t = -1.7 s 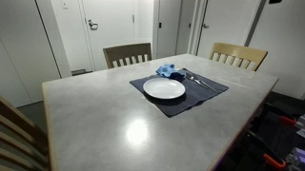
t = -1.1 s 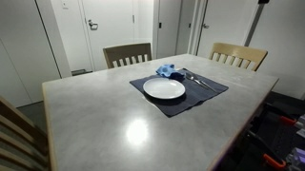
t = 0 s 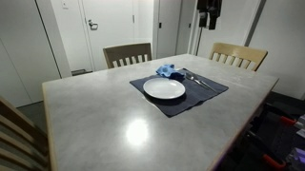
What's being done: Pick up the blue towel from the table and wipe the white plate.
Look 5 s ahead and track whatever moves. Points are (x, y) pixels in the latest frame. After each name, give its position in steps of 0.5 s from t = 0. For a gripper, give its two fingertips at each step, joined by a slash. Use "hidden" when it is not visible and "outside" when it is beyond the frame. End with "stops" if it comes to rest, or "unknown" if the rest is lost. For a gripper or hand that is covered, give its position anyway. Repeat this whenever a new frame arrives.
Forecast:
gripper: (211, 29)/(203, 27) (209, 31)/(200, 29) (208, 32)/(199, 30) (199, 38)/(189, 37) (191, 40)/(181, 40) (187, 42)/(178, 42) (186, 46)/(175, 46) (182, 61)/(171, 62) (177, 68)/(166, 68) (179, 74)/(167, 74) (178, 77)/(171, 77)

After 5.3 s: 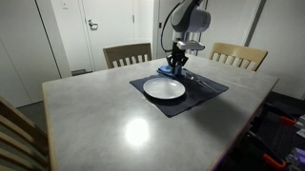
blue towel: (171, 72) (172, 70) (172, 72) (172, 74) (172, 76) (173, 83) (172, 86) (165, 85) (155, 82) (154, 81) (163, 80)
gripper: (177, 73)/(173, 73) (176, 69)/(175, 69) (183, 66)/(182, 67) (182, 69)/(181, 70) (179, 76)/(178, 76) (179, 85)/(178, 85) (182, 89)/(181, 90) (173, 84)/(172, 85) (161, 82)/(161, 82) (160, 80)/(160, 80) (171, 82)/(170, 83)

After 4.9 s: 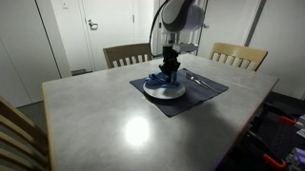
blue towel: (163, 80) (165, 80) (167, 79) (168, 78) (162, 78) (158, 78) (164, 80) (173, 83) (166, 81) (159, 79) (159, 78)
gripper: (170, 82)/(169, 82) (182, 86)/(181, 86) (179, 79)/(178, 79) (174, 74)/(174, 75) (164, 76)/(163, 77) (163, 76)/(162, 76) (170, 80)/(169, 80) (180, 81)/(179, 82) (178, 79)/(177, 80) (165, 76)/(165, 77) (164, 75)/(163, 75)

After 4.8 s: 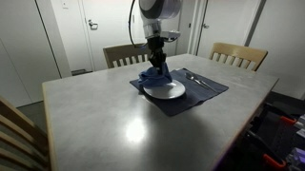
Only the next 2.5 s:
blue towel: (155, 77) (164, 79) (171, 79) (175, 74) stops
gripper: (161, 74)/(161, 75) (170, 78)/(169, 79) (178, 79)/(177, 79) (182, 69)/(181, 69) (176, 67)/(175, 67) (179, 73)/(178, 73)

